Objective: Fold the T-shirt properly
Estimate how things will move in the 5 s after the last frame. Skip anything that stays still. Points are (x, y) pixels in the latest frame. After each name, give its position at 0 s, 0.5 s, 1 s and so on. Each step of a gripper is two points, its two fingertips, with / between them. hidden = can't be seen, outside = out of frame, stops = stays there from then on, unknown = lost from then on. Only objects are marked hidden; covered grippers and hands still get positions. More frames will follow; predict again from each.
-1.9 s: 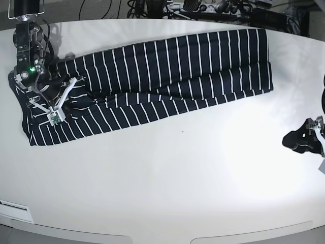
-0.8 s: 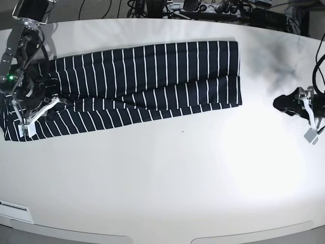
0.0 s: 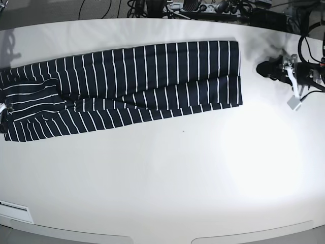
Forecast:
navy T-shirt with white stripes: (120, 90) (120, 90) (120, 91) (122, 93) (127, 94) (133, 94) (133, 94) (133, 94) (133, 94) (135, 94) (147, 96)
robot's left gripper: (271, 85)/(263, 82) (242, 78)/(235, 73) (247, 80)/(240, 79) (245, 80)/(238, 81) (259, 85)/(252, 88) (262, 86)/(255, 87) (264, 93)/(256, 94) (275, 96)/(267, 100) (269, 92)/(261, 96) (243, 94)/(234, 98) (251, 98)/(251, 99)
robot's right gripper: (35, 129)/(22, 133) (33, 124)/(21, 128) (29, 125)/(17, 129) (28, 126)/(16, 130) (28, 126)/(16, 130) (28, 126)/(16, 130) (30, 126)/(18, 130) (30, 126)/(17, 130) (30, 126)/(17, 130) (30, 126)/(17, 130) (42, 125)/(31, 131)

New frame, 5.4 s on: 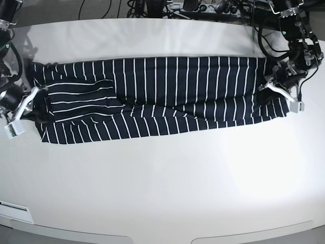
navy T-shirt with white stripes: (156, 98) (151, 102) (148, 103) (131, 104) (126, 104) stops
robot's left gripper: (268, 100)/(267, 101) (259, 103)/(258, 103) (247, 104)/(246, 104) (207, 122)/(206, 121) (193, 122)/(192, 122) (186, 123)/(177, 119) (181, 125)/(172, 122) (178, 124)/(169, 121) (166, 122)/(158, 121) (159, 115)/(151, 113) (137, 106)/(132, 100)
robot's right gripper: (65, 118)/(65, 119) (88, 99)/(88, 99) (88, 97)/(88, 97) (89, 96)/(89, 96) (90, 95)/(89, 95) (90, 95)/(90, 95) (91, 94)/(91, 95) stops

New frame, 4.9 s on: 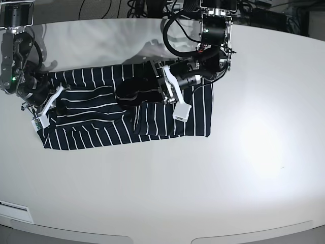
navy T-shirt with white stripes: (126, 104) (126, 104) (128, 105) (136, 107) (143, 107) (144, 106) (128, 107) (103, 116) (99, 123) (121, 120) (128, 113)
robot's left gripper: (138, 105)/(132, 100) (160, 111)/(160, 111) (184, 109)/(184, 109) (206, 110)/(206, 110) (211, 110)/(211, 110) (211, 110)/(210, 110) (203, 111)/(203, 111) (206, 124)/(198, 120) (205, 115)/(197, 111) stops
robot's right gripper: (92, 93)/(92, 94) (93, 93)/(92, 94) (93, 93)/(93, 93) (87, 108)/(78, 113) (82, 102)/(71, 105) (106, 96)/(98, 100) (101, 99)/(100, 100) (54, 117)/(52, 118) (87, 129)/(85, 131) (133, 125)/(132, 127) (177, 77)/(169, 96)

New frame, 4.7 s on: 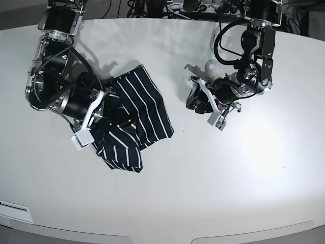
navy T-shirt with white stripes: (127, 116) (128, 111) (129, 110) (136, 104) (136, 104) (138, 103) (140, 102) (145, 102) (151, 101) (155, 107) (162, 108)
robot's left gripper: (204, 114)/(196, 110) (204, 114)/(196, 110) (204, 116)/(196, 112) (221, 124)/(213, 121) (209, 112)/(209, 112) (154, 88)/(154, 87) (152, 80)/(152, 80) (176, 77)/(176, 77) (174, 70)/(174, 69) (182, 81)/(181, 81) (206, 114)/(206, 114)
robot's right gripper: (145, 117)/(143, 119) (183, 79)/(174, 98) (192, 79)/(183, 98) (211, 59)/(207, 80) (193, 130)/(193, 131) (158, 139)/(158, 140) (136, 139)/(136, 140) (116, 133)/(115, 134) (135, 136)/(134, 136) (137, 122)/(137, 122) (135, 91)/(135, 92)

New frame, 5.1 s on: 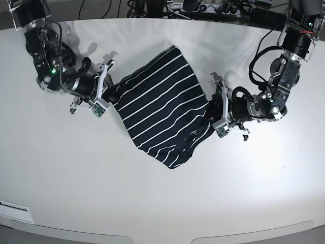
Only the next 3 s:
navy T-shirt with white stripes: (164, 108) (180, 113) stops
robot's left gripper: (207, 120)/(207, 120) (212, 150)/(212, 150) (220, 185)/(220, 185) (221, 145)/(221, 144) (228, 69)/(228, 69) outside outside
robot's right gripper: (138, 83)/(138, 84) (161, 44)/(161, 45) (161, 58)/(160, 59) (137, 71)/(137, 72) (113, 33)/(113, 34) outside outside

